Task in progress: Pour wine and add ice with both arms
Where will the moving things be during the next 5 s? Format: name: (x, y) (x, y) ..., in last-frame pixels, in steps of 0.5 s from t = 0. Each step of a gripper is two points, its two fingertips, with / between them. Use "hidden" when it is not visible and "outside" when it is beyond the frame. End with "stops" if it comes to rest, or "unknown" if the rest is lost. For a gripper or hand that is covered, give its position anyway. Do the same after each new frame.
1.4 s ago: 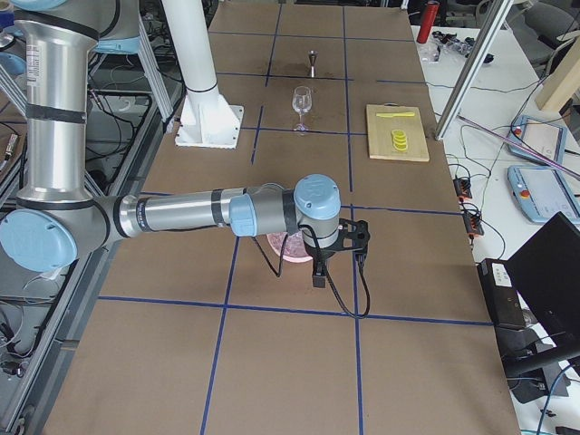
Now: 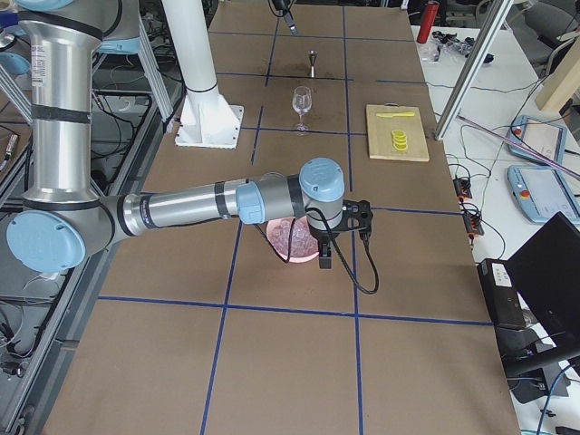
robot's left gripper: (292, 31)/(293, 36) (286, 38)/(289, 45) (293, 47)/(296, 55) (299, 58)/(301, 67) (304, 61)/(305, 70) (308, 60)/(310, 69) (310, 61)/(312, 69) (312, 62)/(314, 70) (314, 63)/(315, 70) (315, 65)/(316, 69) (317, 61)/(318, 63)
robot's right gripper: (326, 231)/(326, 262) (330, 209)/(326, 238) (333, 186)/(328, 214) (337, 179)/(332, 206) stops

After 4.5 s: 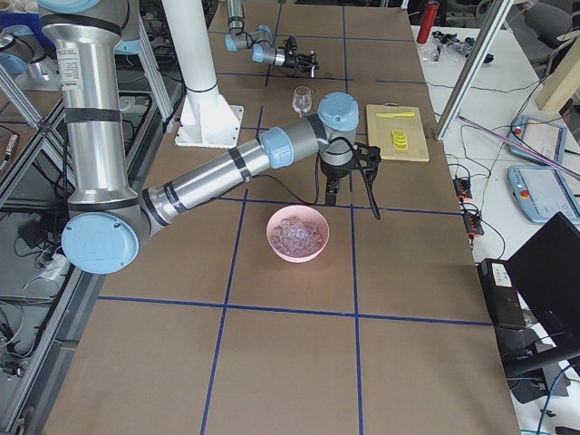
steel jigger: (313, 63) (314, 57) (315, 51) (317, 46) (318, 45) (320, 44) (316, 53) (310, 62) (306, 68) stops
robot's left gripper: (315, 65)/(316, 69) (317, 61)/(317, 64) (318, 55)/(319, 57) (320, 49)/(320, 51) (326, 47)/(326, 49) (327, 47)/(326, 49) (321, 58)/(320, 62) (315, 65)/(314, 68) (311, 73)/(310, 76) stops
robot's right gripper: (336, 177)/(332, 203) (336, 175)/(331, 202) (335, 175)/(330, 201) (335, 174)/(330, 201) (335, 175)/(331, 202) (336, 175)/(331, 202) (336, 176)/(331, 202) (335, 176)/(330, 203) (335, 177)/(329, 203) (333, 181)/(329, 207) (326, 186)/(322, 210)

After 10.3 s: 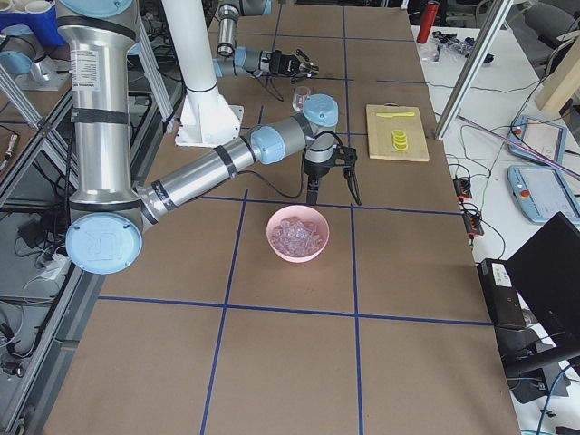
steel jigger: (309, 69) (312, 64) (314, 59) (317, 55) (323, 46) (329, 38) (333, 31) (333, 31) (331, 33) (326, 38) (321, 43)
clear ice cube: (295, 239) (295, 239) (295, 239) (295, 239) (295, 239) (295, 239) (295, 239) (295, 237) (296, 231) (297, 221) (298, 211)
robot's left gripper: (316, 69)/(315, 74) (317, 63)/(315, 68) (319, 61)/(318, 65) (323, 57)/(322, 61) (331, 50)/(330, 54) (339, 36)/(338, 39) (339, 34)/(338, 38) (339, 34)/(337, 38) (339, 34)/(337, 38) (335, 37)/(333, 41) (326, 46)/(325, 48)
robot's right gripper: (315, 180)/(312, 204) (317, 180)/(314, 203) (310, 194)/(308, 217) (306, 206)/(304, 228) (302, 211)/(300, 232) (300, 214)/(297, 235) (300, 221)/(297, 243) (300, 225)/(297, 242) (299, 229)/(299, 235) (301, 216)/(300, 221) (302, 207)/(301, 212)

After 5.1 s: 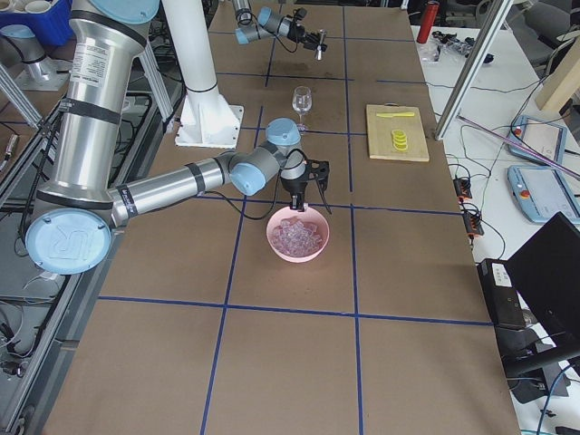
steel jigger: (320, 44) (315, 50) (310, 55) (307, 59) (306, 61) (306, 62) (305, 63) hidden hidden hidden hidden
clear ice cube: (298, 208) (300, 193) (301, 178) (303, 169) (304, 165) (306, 162) (309, 152) (313, 135) (318, 117) (318, 108) (317, 100)
robot's left gripper: (323, 51)/(322, 52) (313, 59)/(312, 60) (311, 61)/(311, 63) (310, 63)/(309, 65) (309, 64)/(308, 66) (308, 64)/(307, 67) (308, 64)/(307, 68) (306, 63)/(303, 72) (304, 65)/(299, 74) (301, 59)/(296, 68) (295, 57)/(289, 65)
robot's right gripper: (302, 205)/(301, 210) (302, 192)/(301, 198) (303, 171)/(303, 177) (307, 161)/(307, 167) (308, 160)/(308, 166) (309, 158)/(308, 165) (316, 143)/(315, 150) (320, 127)/(319, 133) (322, 110)/(321, 117) (322, 103)/(321, 109) (322, 94)/(321, 100)

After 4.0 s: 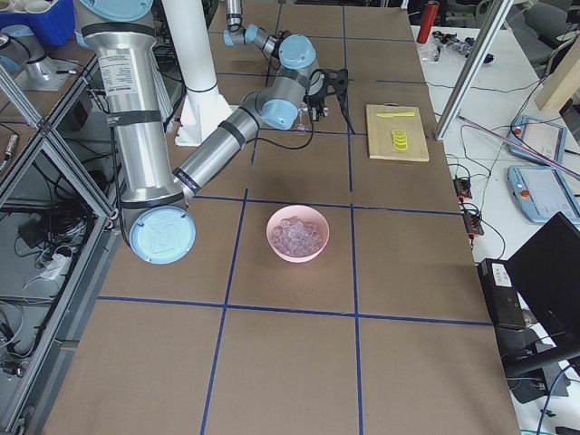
clear ice cube: (318, 116) (318, 108) (317, 100) (315, 95) (311, 91) (304, 90) (300, 90) (300, 91) (301, 96) (301, 101) (302, 105)
robot's left gripper: (303, 65)/(299, 74) (301, 59)/(295, 68) (294, 56)/(288, 64) (287, 52)/(279, 58) (277, 47)/(268, 50) (275, 39)/(267, 39) (273, 38)/(264, 36) (271, 36)/(262, 34) (273, 35)/(265, 33) (282, 39)/(274, 38) (309, 33)/(302, 34)
robot's right gripper: (322, 110)/(321, 116) (322, 102)/(321, 108) (322, 93)/(321, 100) (319, 87)/(318, 92) (315, 84)/(315, 90) (306, 82)/(306, 88) (303, 83)/(302, 89) (303, 77)/(302, 91) (303, 69)/(302, 91) (303, 68)/(301, 90) (313, 69)/(310, 91)

